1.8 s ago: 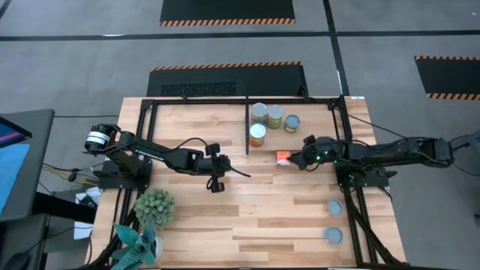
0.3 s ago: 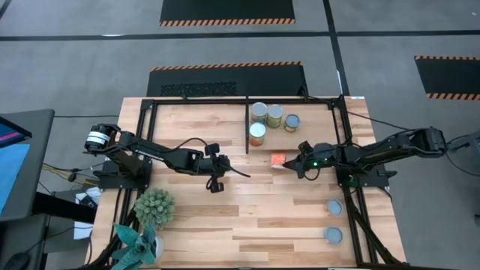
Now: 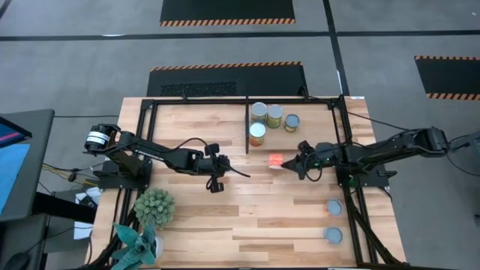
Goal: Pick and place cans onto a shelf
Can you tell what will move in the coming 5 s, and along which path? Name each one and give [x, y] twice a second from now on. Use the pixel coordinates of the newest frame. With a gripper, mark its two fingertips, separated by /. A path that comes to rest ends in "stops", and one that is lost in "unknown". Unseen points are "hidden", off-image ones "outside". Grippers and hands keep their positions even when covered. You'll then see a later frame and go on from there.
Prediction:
small orange can: [276, 160] [287, 145] [289, 139] [290, 138] hidden hidden hidden [299, 150] [295, 143] stops
robot's right gripper: [281, 165]/[281, 165] [291, 150]/[291, 150] [293, 146]/[293, 146] [295, 144]/[295, 144] [292, 146]/[293, 145] [292, 147]/[293, 144] [294, 144]/[296, 141] [305, 155]/[307, 152] [304, 146]/[307, 144] [302, 144]/[305, 141] [300, 141]/[303, 139]

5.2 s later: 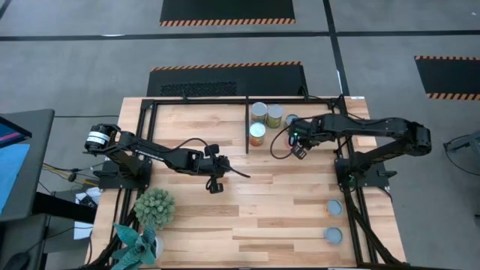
small yellow-orange can: [333, 208] [333, 208] hidden hidden hidden [305, 182] stops
robot's right gripper: [302, 142]/[305, 139] [325, 183]/[327, 179] [337, 209]/[340, 206] [333, 206]/[336, 203] [309, 184]/[312, 182] [324, 221]/[325, 218] [331, 244]/[333, 241] [317, 219]/[319, 216] [312, 207]/[312, 207] [315, 196]/[315, 196] [317, 164]/[317, 164]

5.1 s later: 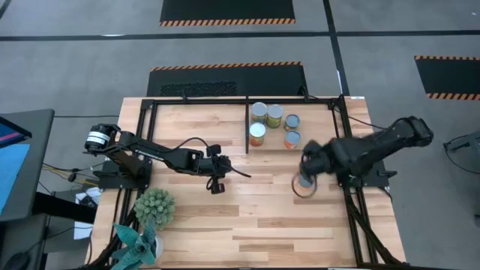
robot's right gripper: [317, 160]/[317, 160] [310, 134]/[310, 134] [307, 127]/[307, 127] [307, 126]/[309, 124] [310, 123]/[313, 121] [305, 159]/[308, 156] [308, 177]/[311, 174] [307, 173]/[310, 170] [306, 178]/[309, 173] [306, 179]/[309, 174] [306, 177]/[307, 177]

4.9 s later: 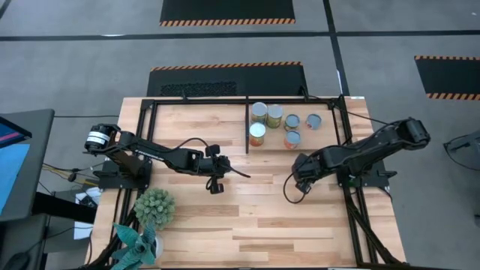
robot's right gripper: [306, 177]/[307, 177] [315, 161]/[315, 161] [322, 138]/[322, 138] [320, 135]/[320, 135] [321, 134]/[322, 133] [320, 134]/[324, 131] [301, 136]/[305, 132] [282, 155]/[286, 150] [289, 166]/[294, 163] [288, 163]/[289, 162] [287, 157]/[287, 157]

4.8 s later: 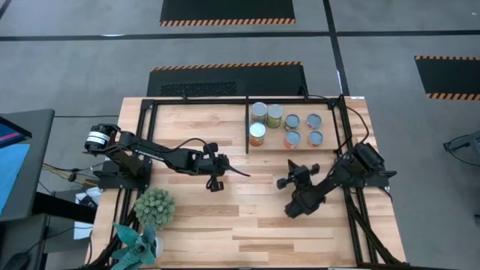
robot's left gripper: [226, 167]/[226, 167] [226, 167]/[226, 167] [226, 167]/[226, 167] [226, 167]/[226, 167] [226, 168]/[226, 168] [223, 168]/[223, 168] [211, 183]/[211, 183] [217, 174]/[217, 174] [216, 163]/[216, 163] [219, 157]/[219, 157] [219, 157]/[219, 157]
robot's right gripper: [287, 160]/[288, 159] [287, 153]/[288, 152] [289, 147]/[290, 147] [291, 144]/[292, 144] [292, 143]/[293, 143] [293, 159]/[294, 158] [302, 184]/[303, 183] [310, 188]/[310, 186] [303, 172]/[303, 171] [298, 140]/[299, 139] [296, 143]/[296, 142]

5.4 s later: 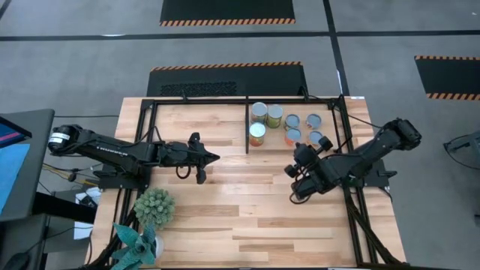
robot's right gripper: [296, 142]/[297, 142] [305, 151]/[306, 150] [315, 152]/[316, 152] [316, 152]/[317, 152] [316, 148]/[317, 148] [316, 146]/[317, 146] [318, 149]/[318, 149] [318, 145]/[319, 145] [318, 142]/[319, 142] [318, 139]/[319, 139] [310, 135]/[310, 135]

